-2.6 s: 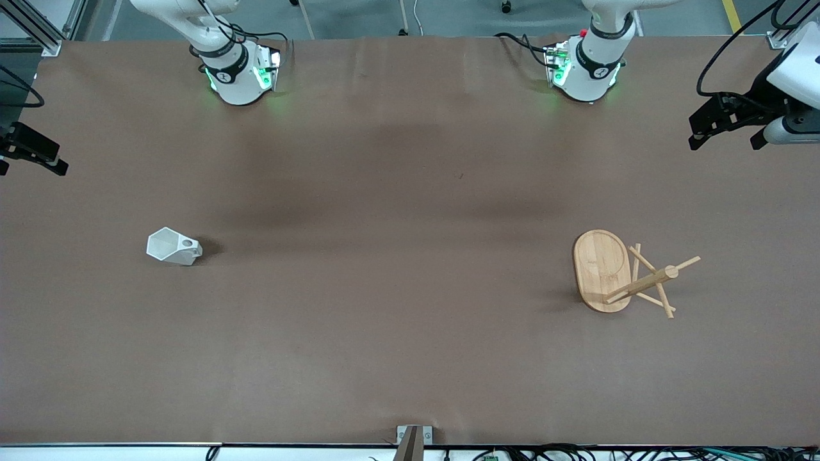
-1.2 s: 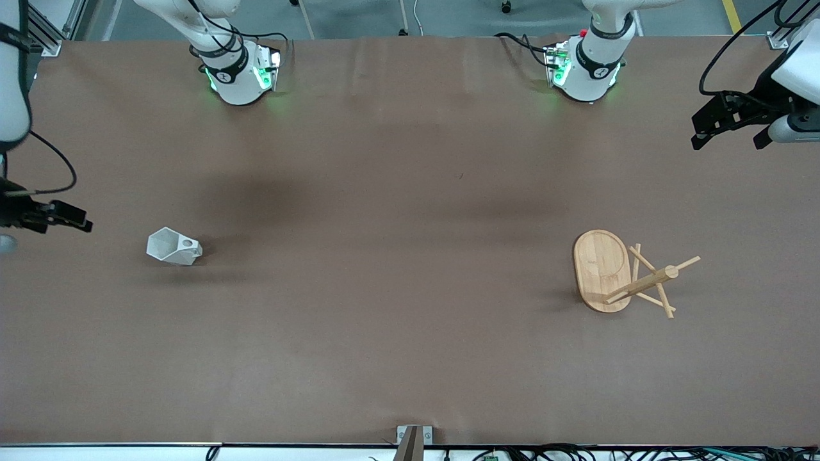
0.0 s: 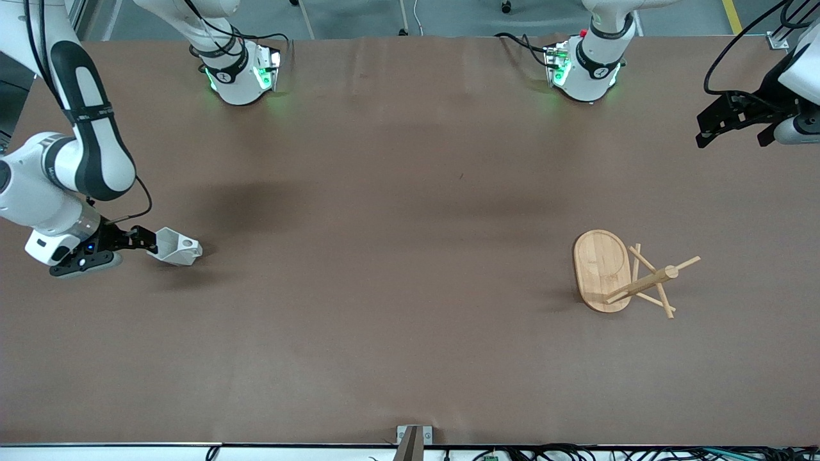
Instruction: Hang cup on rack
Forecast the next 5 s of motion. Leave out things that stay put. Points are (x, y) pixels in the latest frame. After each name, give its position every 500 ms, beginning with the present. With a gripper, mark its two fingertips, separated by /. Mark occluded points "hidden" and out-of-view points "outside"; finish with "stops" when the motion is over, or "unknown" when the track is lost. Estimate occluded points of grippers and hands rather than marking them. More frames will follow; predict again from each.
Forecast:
white faceted cup: (173, 246) (173, 246) (172, 247) (178, 247) (201, 242) (225, 237) (260, 222) (313, 192) (366, 163) (402, 142) (409, 137)
robot's left gripper: (700, 144)/(757, 142) (700, 144)/(757, 142) (700, 144)/(757, 142) (700, 144)/(757, 142) (700, 144)/(757, 142) (699, 142)/(756, 141) (603, 141)/(654, 154) (474, 92)/(516, 121) (423, 111)/(455, 146) (409, 112)/(437, 149) (409, 117)/(433, 149)
robot's right gripper: (116, 260)/(153, 250) (127, 255)/(162, 247) (137, 255)/(159, 250) (147, 253)/(149, 252) (145, 244)/(147, 243) (164, 249)/(166, 249) (257, 241)/(258, 240) (350, 216)/(351, 215) (368, 175)/(369, 174) (392, 157)/(393, 156) (401, 152)/(402, 151)

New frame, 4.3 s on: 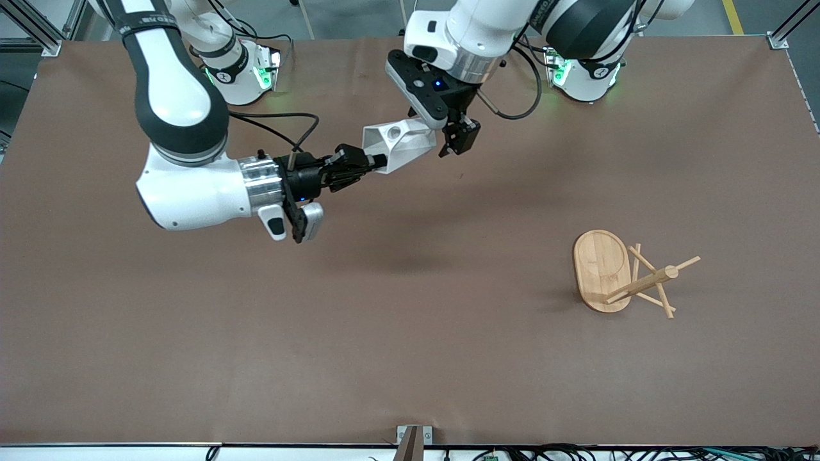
white faceted cup: (398, 145) (408, 137) (409, 138) (413, 146) (426, 163) (446, 184) (486, 211) (513, 221) (561, 227) (590, 233) (581, 231)
robot's left gripper: (413, 116)/(441, 153) (409, 113)/(435, 149) (410, 120)/(432, 149) (414, 125)/(436, 154) (426, 140)/(451, 168) (440, 159)/(471, 181) (476, 186)/(510, 203) (498, 197)/(534, 210) (551, 204)/(588, 212) (571, 213)/(606, 221) (566, 209)/(598, 220)
robot's right gripper: (387, 160)/(388, 159) (401, 152)/(402, 150) (400, 154)/(401, 152) (397, 157)/(406, 144) (350, 202)/(373, 179) (229, 246)/(261, 230) (103, 233)/(147, 222) (15, 179)/(70, 176) outside/(41, 154) outside/(51, 160) (11, 161)/(64, 162)

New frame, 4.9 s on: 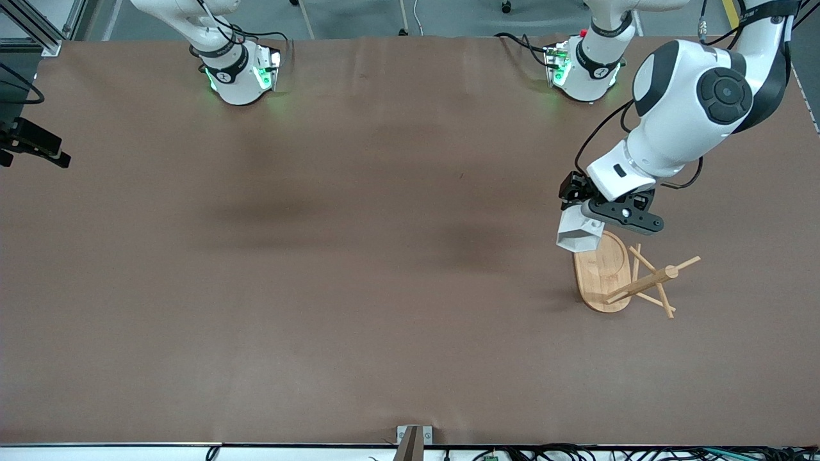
white faceted cup: (580, 229) (584, 235) (590, 242) (598, 248) (605, 253) (611, 256) (615, 258) (619, 261) (623, 269) (627, 279) (627, 275)
robot's left gripper: (565, 207)/(597, 217) (568, 212)/(599, 224) (580, 219)/(610, 231) (585, 226)/(616, 239) (593, 230)/(623, 243) (600, 232)/(630, 245) (602, 235)/(632, 249) (608, 237)/(638, 251) (609, 242)/(641, 257) (613, 244)/(655, 259) (631, 212)/(676, 220)

